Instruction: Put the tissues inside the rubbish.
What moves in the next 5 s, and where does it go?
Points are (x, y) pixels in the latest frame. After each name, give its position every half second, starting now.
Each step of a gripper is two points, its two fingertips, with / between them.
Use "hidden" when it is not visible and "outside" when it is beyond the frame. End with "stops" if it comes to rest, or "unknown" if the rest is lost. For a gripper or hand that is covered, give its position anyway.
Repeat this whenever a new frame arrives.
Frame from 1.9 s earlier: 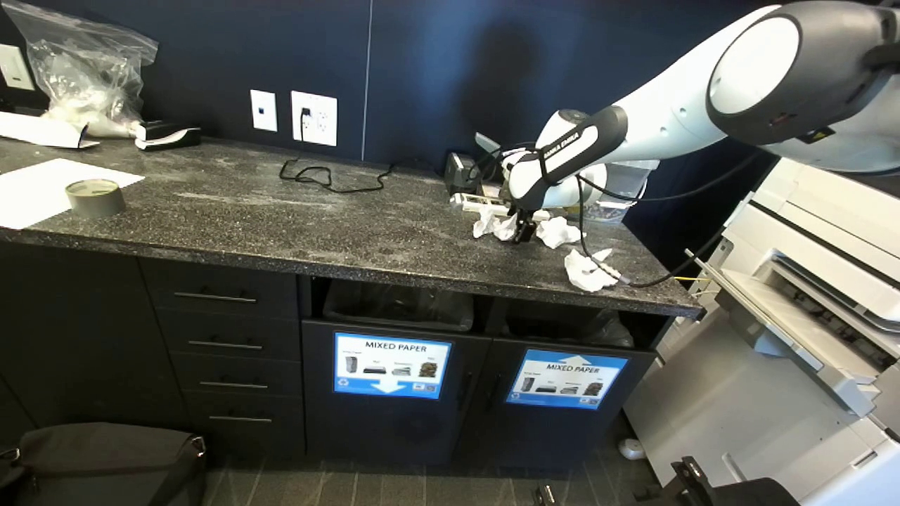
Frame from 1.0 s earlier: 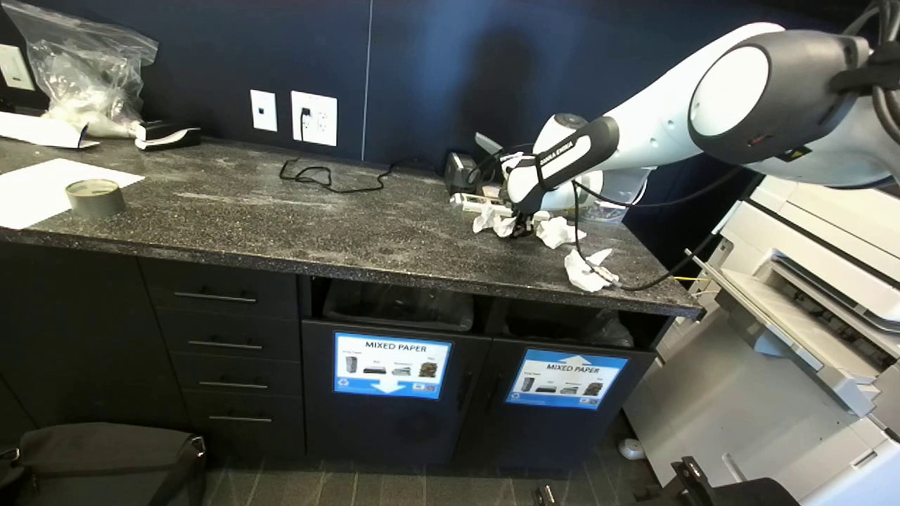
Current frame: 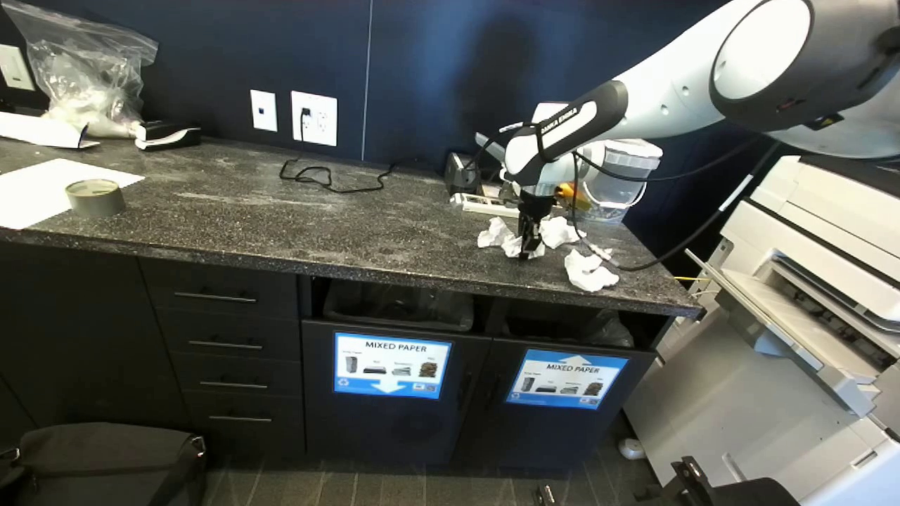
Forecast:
crumpled white tissue: (510, 240) (522, 249) (534, 258) (548, 268) (584, 305) (590, 345) (576, 369) (572, 356) (572, 343) (571, 333) hidden
gripper: (524, 255)/(525, 258) (538, 267)/(538, 269) (537, 273)/(535, 276) (562, 286)/(559, 288) (590, 321)/(586, 322) (595, 369)/(591, 370) (575, 391)/(571, 392) (571, 371)/(567, 372) (570, 353)/(566, 353) (570, 329)/(566, 328) (564, 330)/(559, 329)

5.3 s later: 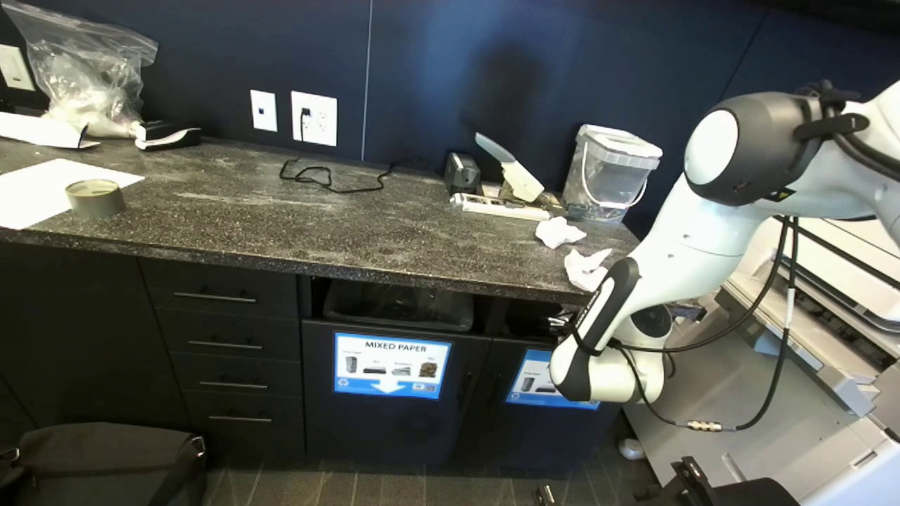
gripper: (561, 332)/(556, 332) (561, 327)/(556, 326) (555, 323)/(551, 322) (557, 322)/(548, 321) (567, 324)/(541, 321) (575, 335)/(544, 336) (603, 334)/(570, 342) (638, 289)/(606, 306) (642, 249)/(607, 264) (625, 248)/(589, 257) (609, 252)/(572, 253)

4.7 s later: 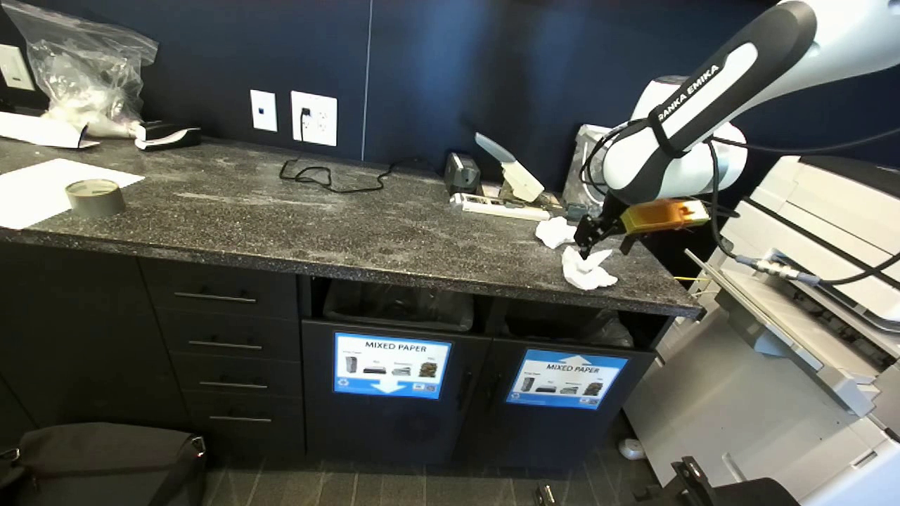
crumpled white tissue: (586, 268) (587, 269) (587, 269) (588, 270) (589, 270) (589, 271) (589, 269) (592, 274) (599, 287) (605, 301) (605, 341)
gripper: (622, 250)/(585, 256) (602, 253)/(566, 254) (603, 261)/(567, 263) (600, 264)/(565, 266) (598, 274)/(564, 276) (594, 277)/(562, 281) (592, 279)/(577, 281) (588, 290)/(585, 291) (595, 301)/(592, 302) (608, 327)/(605, 329) (612, 369)/(609, 371)

